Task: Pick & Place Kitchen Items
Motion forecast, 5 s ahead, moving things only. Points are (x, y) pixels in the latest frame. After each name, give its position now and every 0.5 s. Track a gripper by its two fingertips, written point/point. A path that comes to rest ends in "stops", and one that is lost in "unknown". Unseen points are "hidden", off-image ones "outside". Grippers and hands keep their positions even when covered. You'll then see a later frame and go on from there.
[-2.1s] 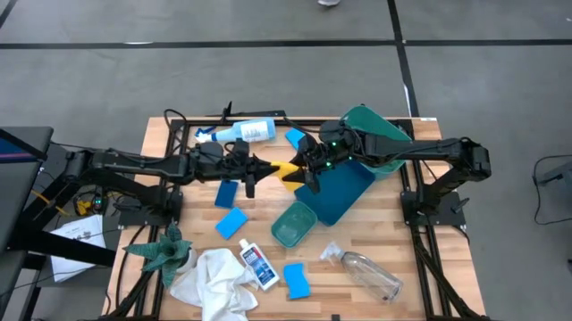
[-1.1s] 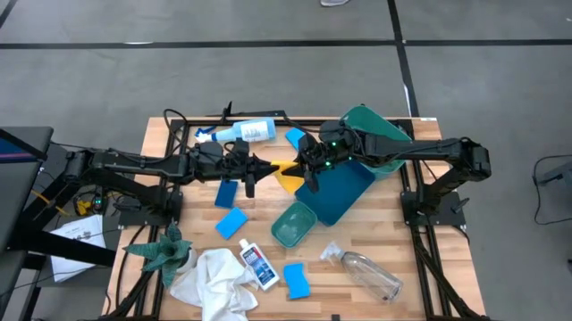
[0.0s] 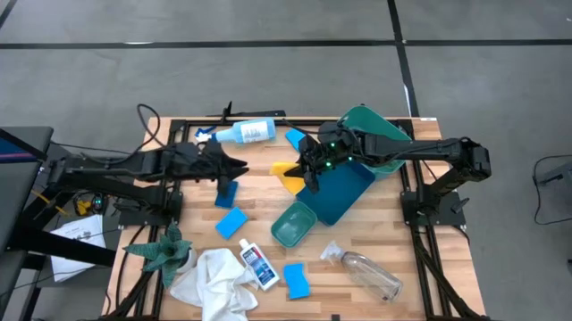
yellow cloth: (289, 177) (290, 175) (294, 166) (315, 156) (352, 139) (366, 136) (368, 138) (367, 143) (368, 143) (367, 144) (358, 147)
robot's left gripper: (248, 164)/(249, 169) (245, 176)/(245, 176) (241, 182)/(242, 182) stops
robot's right gripper: (284, 174)/(284, 174) (285, 170)/(285, 170) (290, 164)/(290, 164) (313, 155)/(313, 155) (356, 131)/(356, 131) (364, 131)/(364, 131) (365, 133)/(365, 133) (363, 139)/(363, 139) (365, 139)/(365, 139) (362, 141)/(365, 141) (357, 139)/(367, 139)

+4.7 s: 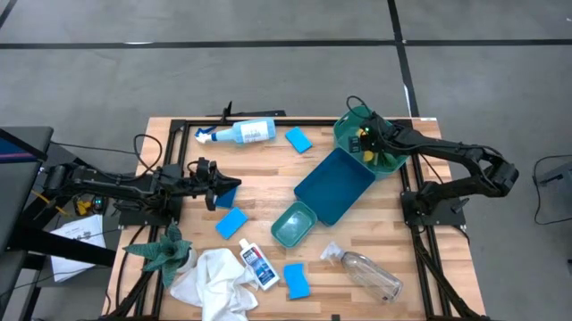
yellow cloth: (366, 144) (356, 148) stops
robot's left gripper: (242, 182)/(242, 182) (242, 182)/(242, 182) (242, 182)/(242, 182) (242, 182)/(242, 182) (242, 182)/(242, 182) (242, 182)/(242, 182) (242, 182)/(242, 182) (241, 186)/(241, 186) (235, 205)/(237, 206) (236, 210)/(239, 212) (230, 216)/(235, 218)

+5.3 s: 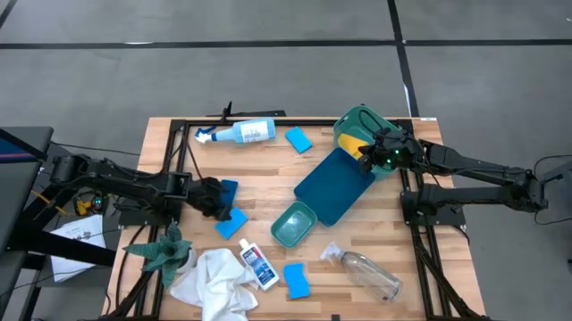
robot's left gripper: (225, 217)/(231, 219) (223, 216)/(228, 219) (224, 214)/(229, 218) (224, 215)/(229, 218) (229, 214)/(233, 217) (246, 214)/(247, 218) (255, 203)/(251, 209) (252, 202)/(248, 208) (248, 199)/(243, 205) stops
robot's right gripper: (358, 148)/(358, 148) (358, 148)/(358, 148) (358, 148)/(358, 148) (356, 150)/(356, 150) (349, 191)/(349, 191) (337, 234)/(337, 234) (325, 267)/(325, 267) (299, 286)/(299, 286) (293, 283)/(301, 283) (295, 285)/(307, 285) (299, 284)/(312, 284)

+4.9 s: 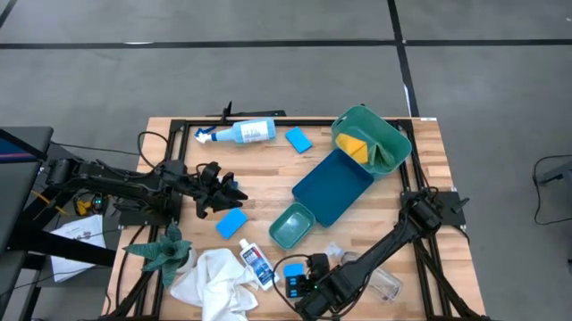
wavy blue sponge: (297, 281) (297, 281) (297, 281) (297, 281) (298, 280) (293, 292) (284, 271) (280, 251) (283, 243) (281, 252) (281, 244)
robot's left gripper: (248, 199)/(243, 205) (248, 199)/(243, 205) (248, 199)/(243, 205) (248, 199)/(243, 205) (248, 199)/(243, 205) (248, 199)/(243, 205) (248, 199)/(243, 205) (248, 199)/(243, 205) (248, 198)/(243, 204) (248, 203)/(243, 207) (252, 219)/(249, 225)
robot's right gripper: (299, 285)/(311, 285) (300, 287)/(312, 287) (299, 283)/(311, 283) (300, 284)/(310, 284) (305, 284)/(305, 284) (300, 296)/(300, 296) (290, 280)/(290, 280) (286, 256)/(286, 256) (288, 247)/(288, 247) (293, 251)/(293, 251) (288, 235)/(288, 235)

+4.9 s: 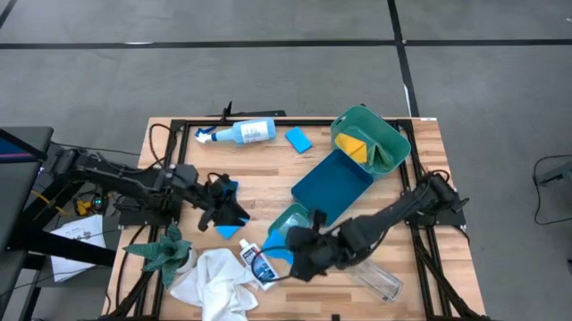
wavy blue sponge: (281, 247) (283, 235) (286, 226) (286, 218) (284, 217) (282, 220) (278, 216) (279, 209) (289, 215) (291, 226) (291, 230)
robot's left gripper: (250, 218)/(246, 224) (264, 214)/(263, 219) (268, 212)/(269, 215) (272, 217)/(276, 219) (274, 218)/(276, 220) (273, 223)/(273, 223) (270, 222)/(270, 222) (274, 219)/(274, 219) (288, 223)/(288, 222) (291, 239)/(291, 238) (290, 239)/(290, 239)
robot's right gripper: (289, 240)/(289, 240) (287, 222)/(287, 222) (291, 202)/(291, 202) (287, 209)/(287, 208) (286, 205)/(286, 205) (280, 210)/(280, 207) (289, 180)/(293, 165) (309, 163)/(315, 148) (323, 174)/(328, 158) (332, 186)/(336, 169) (334, 188)/(338, 171)

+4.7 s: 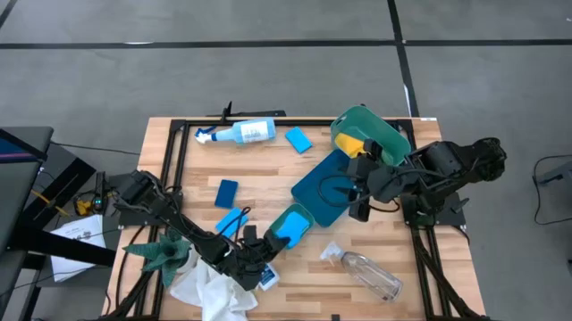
robot's left gripper: (290, 240)/(290, 240) (291, 236)/(291, 236) (290, 236)/(291, 236) (286, 238)/(286, 238) (284, 240)/(285, 239) (285, 238)/(286, 238) (286, 236)/(289, 234) (286, 239)/(292, 236) (281, 241)/(288, 238) (271, 235)/(279, 235) (258, 197)/(265, 201)

